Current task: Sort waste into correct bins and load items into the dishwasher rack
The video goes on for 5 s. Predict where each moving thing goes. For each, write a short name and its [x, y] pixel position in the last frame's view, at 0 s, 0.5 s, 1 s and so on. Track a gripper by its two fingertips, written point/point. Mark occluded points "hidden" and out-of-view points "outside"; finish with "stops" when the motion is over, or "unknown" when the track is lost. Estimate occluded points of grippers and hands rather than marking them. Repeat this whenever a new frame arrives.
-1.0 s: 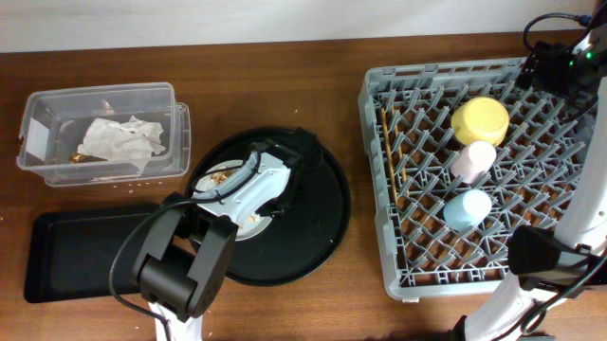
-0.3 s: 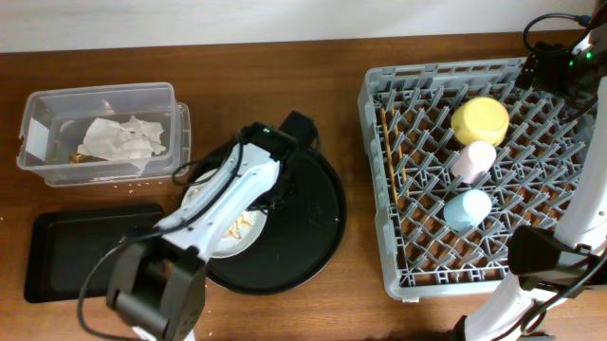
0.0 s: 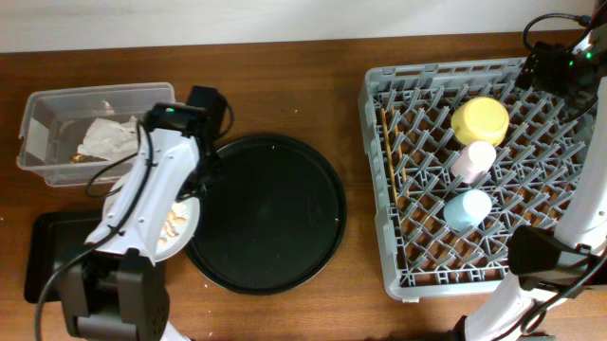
light grey plate: [153, 218] [120, 221] [105, 219] [108, 219] [204, 209] [266, 210] [277, 215] [277, 215] [291, 199] [360, 118] [428, 95]
beige food scraps: [161, 224] [113, 236] [108, 250] stops
robot's left gripper: [195, 187]/[195, 187] [131, 181]/[131, 181] [76, 188]/[76, 188] [65, 197]/[65, 197] [228, 180]/[228, 180] [298, 206]/[323, 208] [71, 192]/[129, 162] [41, 208]/[96, 170] stops
robot's right gripper: [527, 81]/[586, 102] [527, 81]/[586, 102] [527, 81]/[586, 102] [527, 81]/[586, 102] [527, 81]/[586, 102] [527, 81]/[586, 102] [485, 69]/[532, 93] [298, 177]/[340, 163] [311, 212]/[325, 210] [358, 148]/[358, 148] [495, 95]/[495, 95]

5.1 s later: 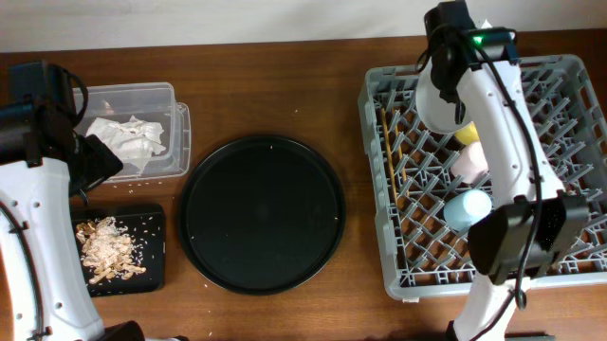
light grey plate: [442, 94] [421, 114] stops
robot's left gripper: [41, 208]/[96, 170] [41, 208]/[96, 170] [41, 208]/[96, 170] [41, 207]/[96, 170] [41, 207]/[96, 170] [41, 207]/[96, 170] [41, 207]/[96, 170] [103, 263]/[157, 234] [133, 220]/[186, 210] [148, 218]/[200, 214] [148, 217]/[201, 215]
robot's right gripper: [490, 95]/[491, 95] [431, 99]/[471, 103] [423, 211]/[486, 212] [479, 212]/[540, 230] [418, 204]/[463, 194] [436, 204]/[486, 204] stops

